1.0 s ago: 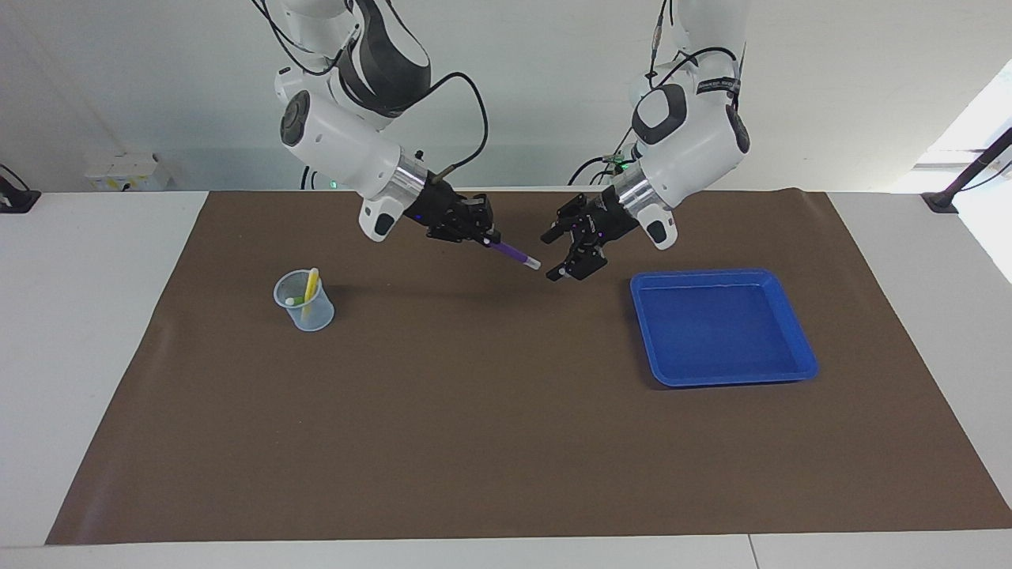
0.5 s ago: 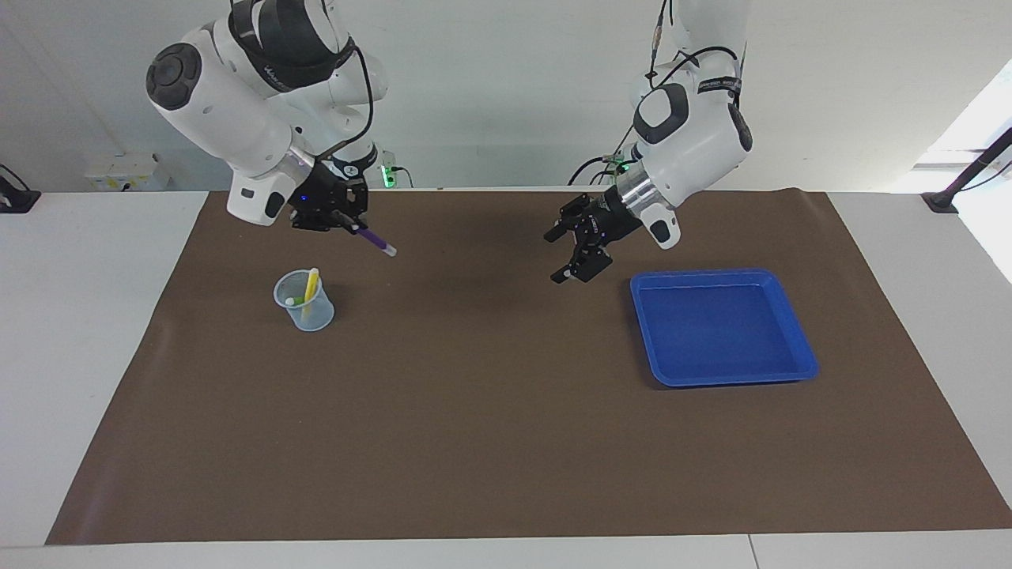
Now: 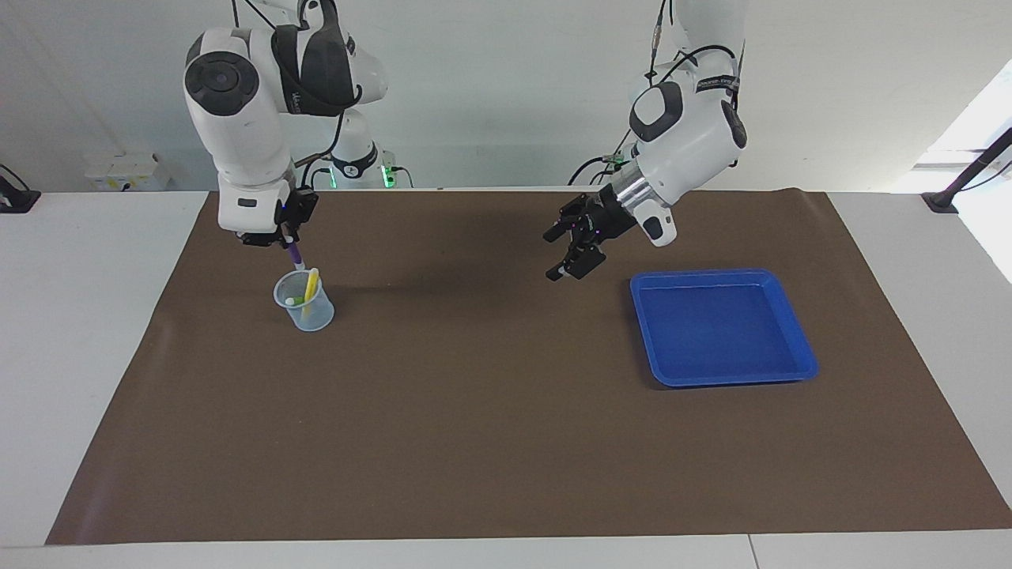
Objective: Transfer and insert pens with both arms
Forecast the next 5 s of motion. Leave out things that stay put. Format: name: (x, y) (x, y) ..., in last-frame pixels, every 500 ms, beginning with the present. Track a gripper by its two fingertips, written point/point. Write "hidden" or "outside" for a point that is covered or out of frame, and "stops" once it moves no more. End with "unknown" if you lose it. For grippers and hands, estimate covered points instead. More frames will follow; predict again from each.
purple pen: (294, 250) (297, 270) (296, 276) (294, 283) (302, 302) stops
robot's left gripper: (552, 278)/(547, 242) (590, 289)/(597, 258) (668, 269)/(696, 248) (718, 219)/(764, 214) (729, 212)/(780, 213) (730, 223)/(781, 223) stops
robot's right gripper: (285, 243)/(293, 238) (290, 268)/(297, 262) (287, 266)/(293, 260) (287, 271)/(293, 265) (277, 277)/(299, 255) (279, 252)/(318, 219) (266, 220)/(319, 206) (231, 214)/(286, 206) (225, 220)/(281, 213) stops

